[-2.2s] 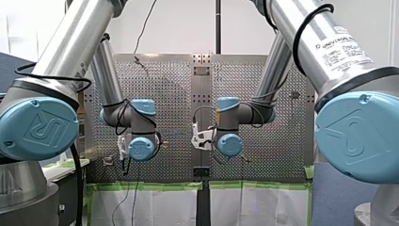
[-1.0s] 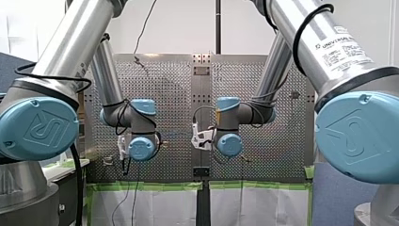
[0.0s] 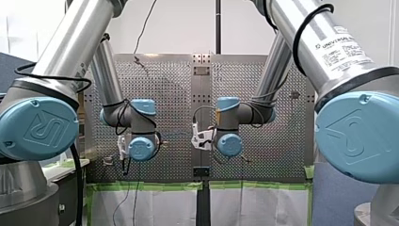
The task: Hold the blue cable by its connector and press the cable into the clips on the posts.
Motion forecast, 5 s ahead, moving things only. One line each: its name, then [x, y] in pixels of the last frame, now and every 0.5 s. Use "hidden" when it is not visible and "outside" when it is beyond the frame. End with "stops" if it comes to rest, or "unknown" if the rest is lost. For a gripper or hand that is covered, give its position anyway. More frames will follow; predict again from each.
blue cable: [142, 170] [142, 170] [142, 171] [141, 174] [140, 176] [139, 176] [137, 169] [136, 162] [136, 154] [135, 148] [136, 147]
robot's left gripper: [157, 138] [157, 138] [157, 138] [157, 138] [151, 153] [149, 153] [142, 147] [142, 128] [135, 109] [131, 95] [131, 77]
robot's right gripper: [213, 134] [213, 134] [207, 144] [208, 151] [208, 151] [205, 146] [202, 126] [199, 102] [198, 96] [193, 92] [190, 86]

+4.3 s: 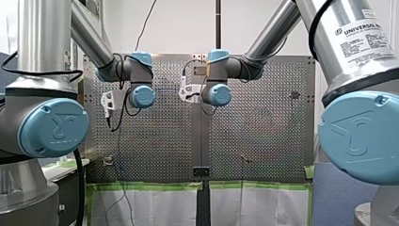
blue cable: [135, 149] [136, 147] [136, 145] [135, 144] [131, 141] [133, 138] [132, 137] [132, 137] [130, 137] stops
robot's left gripper: [132, 100] [130, 84] [131, 75] [130, 77] [129, 68] [125, 60] [120, 60] stops
robot's right gripper: [195, 94] [191, 88] [188, 84] [187, 82] [185, 77] [185, 71] [184, 67] [180, 68] [181, 67] [184, 66] [190, 65]

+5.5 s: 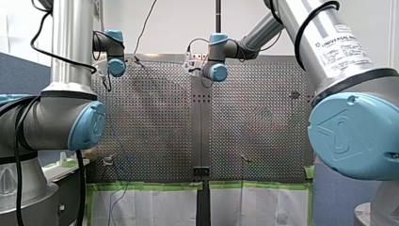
blue cable: [128, 135] [131, 136] [133, 136] [135, 137] [134, 137] [133, 137] [135, 137] [137, 137] stops
robot's left gripper: [120, 60] [123, 62] [124, 66] [126, 66] [124, 71] [124, 70] [124, 71] [128, 66] [130, 61] [131, 59] [131, 58]

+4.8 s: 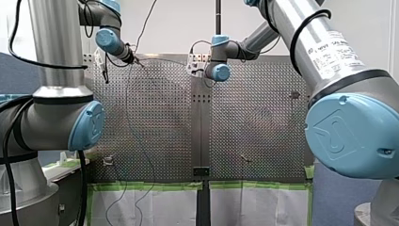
robot's left gripper: [131, 58] [132, 57] [135, 57] [134, 58] [133, 58] [135, 57] [141, 58] [145, 53] [156, 58] [156, 64] [155, 60]

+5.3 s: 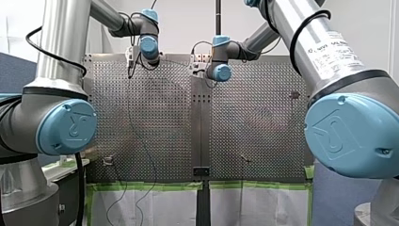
blue cable: [140, 135] [140, 135] [139, 135] [138, 135] [137, 133] [137, 130] [137, 127] [141, 125] [142, 124] [144, 123] [147, 123]
robot's left gripper: [155, 62] [154, 60] [155, 62] [158, 72] [164, 94] [171, 107] [178, 113] [193, 120] [199, 130] [205, 140] [214, 151]
robot's right gripper: [198, 70] [198, 71] [198, 71] [200, 84] [207, 98] [215, 108] [223, 116] [233, 131] [246, 162] [262, 163] [267, 163]

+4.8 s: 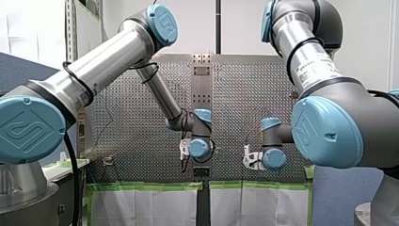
blue cable: [145, 122] [151, 123] [156, 124] [160, 125] [163, 125] [165, 125] [168, 125] stops
robot's left gripper: [212, 146] [222, 157] [230, 168] [231, 165] [233, 166] [232, 166] [235, 165] [238, 163] [239, 168] [237, 164] [233, 164]
robot's right gripper: [266, 162] [270, 164] [273, 166] [274, 169] [275, 175] [279, 172] [283, 169] [287, 164] [290, 163] [288, 162] [288, 161]

